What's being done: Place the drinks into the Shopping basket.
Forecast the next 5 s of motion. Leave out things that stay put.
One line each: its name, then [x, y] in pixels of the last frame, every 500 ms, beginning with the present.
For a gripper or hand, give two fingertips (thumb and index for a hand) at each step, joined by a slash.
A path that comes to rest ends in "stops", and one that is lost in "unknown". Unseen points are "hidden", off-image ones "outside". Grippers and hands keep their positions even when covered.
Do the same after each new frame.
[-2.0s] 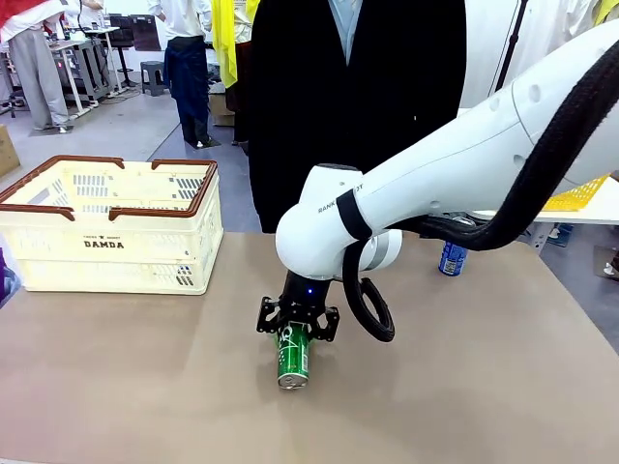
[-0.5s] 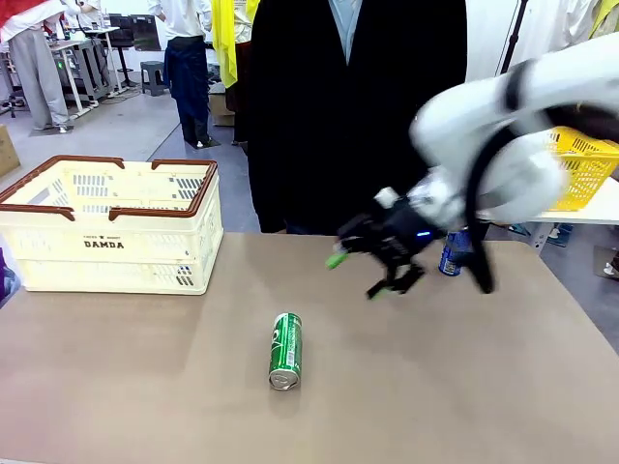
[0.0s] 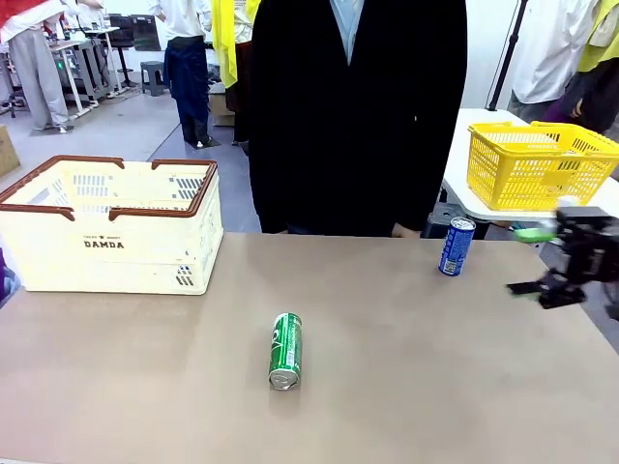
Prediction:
robot's left gripper: outside outside outside [141, 237]/[104, 279] [233, 300]/[182, 320] [233, 300]/[182, 320] [264, 303]/[211, 316] [285, 303]/[231, 312] [313, 326]/[262, 330] [303, 358]/[257, 355] [306, 357]/[269, 355]
robot's right gripper: [512, 290]/[522, 238] [525, 286]/[540, 239] [528, 288]/[546, 240] stops

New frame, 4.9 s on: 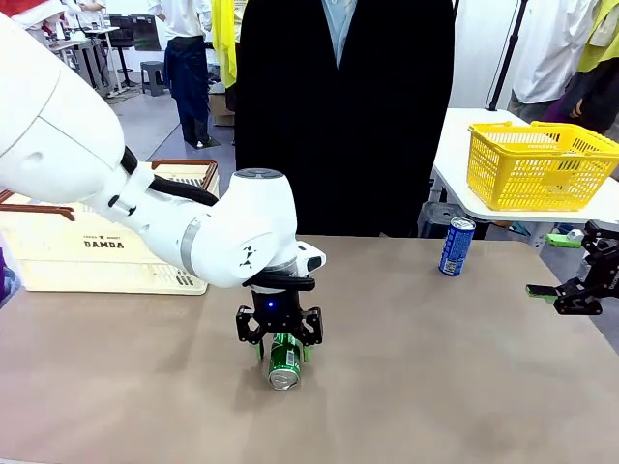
green soda can: [285, 351] [280, 339] [261, 274] [173, 189] [127, 173] [127, 180] [137, 183] [145, 200] [148, 223] [151, 236] [155, 244]
hand on the left: outside outside outside [264, 236]/[256, 246] [272, 238]/[264, 247] [272, 237]/[265, 247] [271, 236]/[263, 246] [272, 236]/[264, 246] [274, 239]/[267, 248] [282, 240]/[274, 249] [291, 238]/[283, 247]
hand on the right: outside outside outside [385, 242]/[393, 250] [387, 241]/[394, 250] [387, 240]/[395, 250] [387, 241]/[395, 251] [387, 242]/[395, 251] [397, 236]/[405, 244] [453, 212]/[464, 217] [539, 177]/[552, 178]
robot's left gripper: [307, 356]/[265, 354] [302, 358]/[274, 356] [283, 273]/[253, 274] [180, 156]/[149, 156] [140, 189]/[110, 194] [142, 190]/[113, 194] [154, 190]/[128, 192] [161, 210]/[136, 211] [162, 231]/[138, 231] [168, 220]/[130, 221] [164, 175]/[125, 187]

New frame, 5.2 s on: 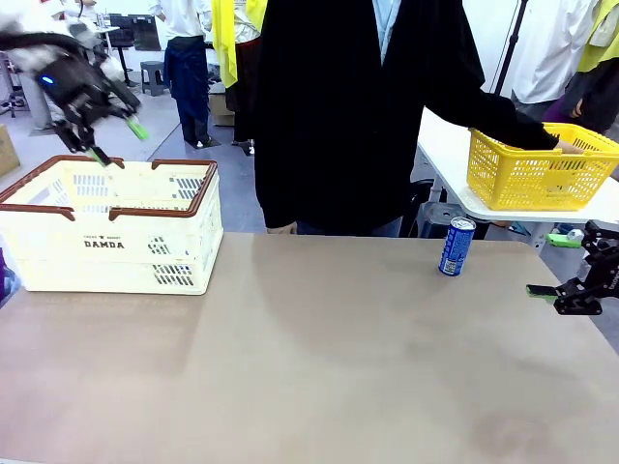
green soda can: hidden hidden [543, 110] [423, 132] [326, 149] [320, 154] [308, 185] [256, 267] [187, 344] [182, 356] [181, 359]
hand on the left: [294, 237]/[286, 246] [292, 236]/[284, 246] [289, 235]/[281, 245] [307, 185]/[313, 198] [321, 143]/[334, 162] [318, 142]/[316, 174] [309, 168]/[304, 201] [272, 257]/[238, 275] [208, 345]/[164, 353] [201, 361]/[159, 371] [201, 366]/[153, 374]
hand on the right: [573, 163]/[587, 162] [554, 131]/[575, 129] [535, 99]/[563, 95] [419, 117]/[430, 124] [328, 136]/[323, 151] [346, 169]/[333, 180] [403, 241]/[411, 249] [391, 242]/[399, 250] [394, 237]/[402, 244] stops
robot's left gripper: [140, 138]/[108, 164] [18, 150]/[29, 195] outside outside outside outside outside outside outside outside outside
robot's right gripper: [529, 288]/[547, 240] [529, 288]/[547, 240] [529, 288]/[547, 240] [529, 288]/[547, 240] [522, 293]/[530, 246] [509, 235]/[479, 211] [549, 232]/[508, 223] [542, 218]/[501, 217] [491, 223]/[454, 221] [486, 235]/[448, 235] [481, 236]/[444, 234]

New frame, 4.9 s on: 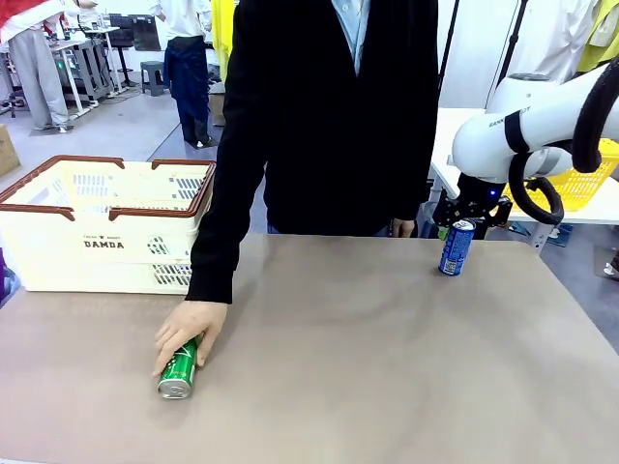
blue drink can: [457, 246] [457, 246] [457, 246] [457, 246] [457, 246] [459, 241] [482, 206] [412, 232] [342, 257] [301, 282] [305, 301]
hand on the left: [200, 365]/[155, 374] [205, 368]/[146, 372] [205, 362]/[144, 365] [224, 326]/[163, 329] [270, 251]/[243, 255] [241, 241]/[233, 248] outside outside outside [253, 241]/[246, 248] outside
hand on the right: [395, 236]/[402, 243] [395, 236]/[402, 243] [394, 236]/[401, 243] [392, 237]/[400, 244] [381, 239]/[389, 247] [366, 240]/[373, 248] [364, 238]/[372, 246] [366, 238]/[375, 246] [369, 238]/[377, 246] [370, 238]/[378, 246] outside
robot's right gripper: [482, 236]/[445, 235] [480, 234]/[443, 232] [480, 235]/[443, 233] [479, 235]/[442, 233] [471, 238]/[448, 237] [474, 233]/[451, 232] [502, 196]/[477, 193] [497, 207]/[472, 205] [362, 223]/[338, 230] [310, 271]/[289, 285] [315, 284]/[294, 300]

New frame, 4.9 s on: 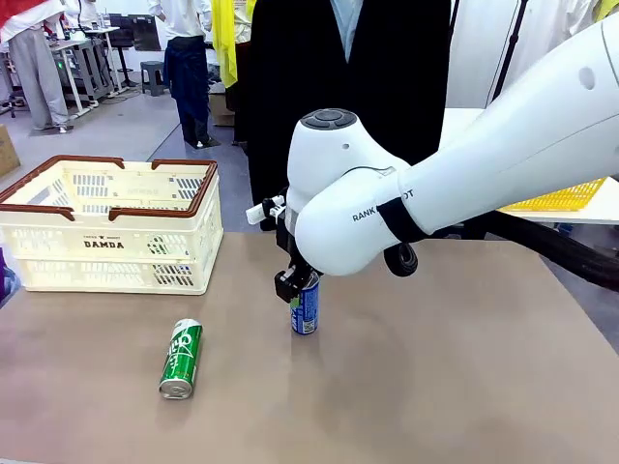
hand on the left: outside outside [294, 234]/[287, 244] [282, 235]/[275, 245] [263, 238]/[255, 246] outside outside outside outside outside outside
robot's left gripper: outside outside outside outside outside outside [235, 206]/[182, 247] [347, 212]/[289, 233] [347, 212]/[289, 233] [349, 216]/[292, 230] [331, 235]/[281, 249]
robot's right gripper: [314, 285]/[294, 300] [322, 270]/[290, 293] [362, 195]/[328, 198] [534, 218]/[530, 180] [558, 251]/[568, 205] stops

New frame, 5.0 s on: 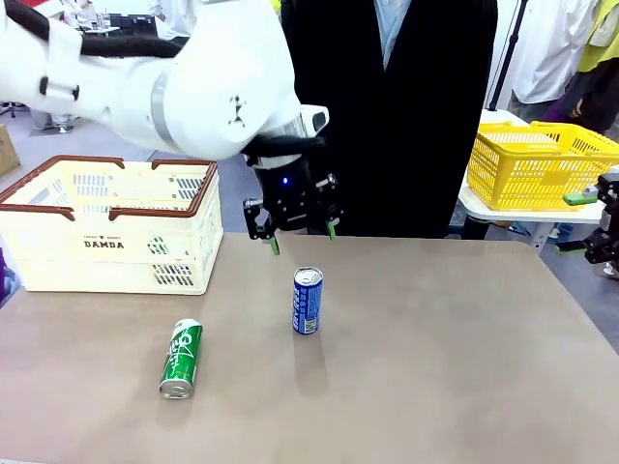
blue drink can: [307, 301] [307, 301] [307, 301] [307, 301] [307, 301] [307, 294] [288, 256] [194, 100] [70, 130] [73, 173] [84, 185]
robot's left gripper: [331, 235]/[281, 249] [333, 272]/[284, 282] [333, 282]/[286, 290] [330, 287]/[284, 293] [330, 292]/[285, 296] [322, 292]/[295, 294] [317, 256]/[290, 261] [197, 84]/[168, 91] [82, 122]/[53, 132] [79, 159]/[52, 170] [96, 174]/[66, 180]

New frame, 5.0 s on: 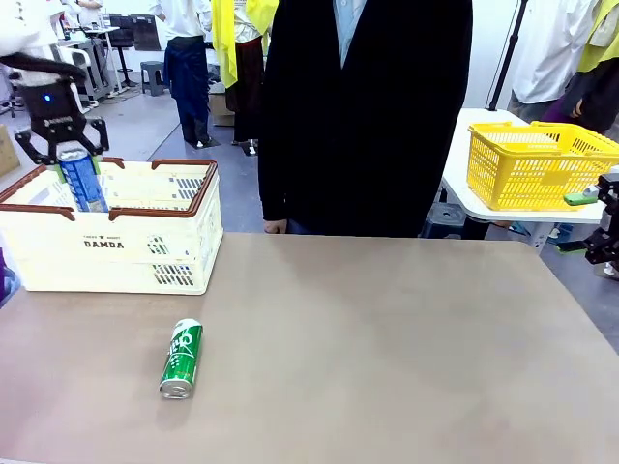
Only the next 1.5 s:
blue drink can: [84, 185] [87, 206] [90, 220] [91, 228]
robot's left gripper: [96, 174]/[66, 180] [93, 207]/[71, 205] [99, 225]/[78, 224] [106, 213]/[75, 212]

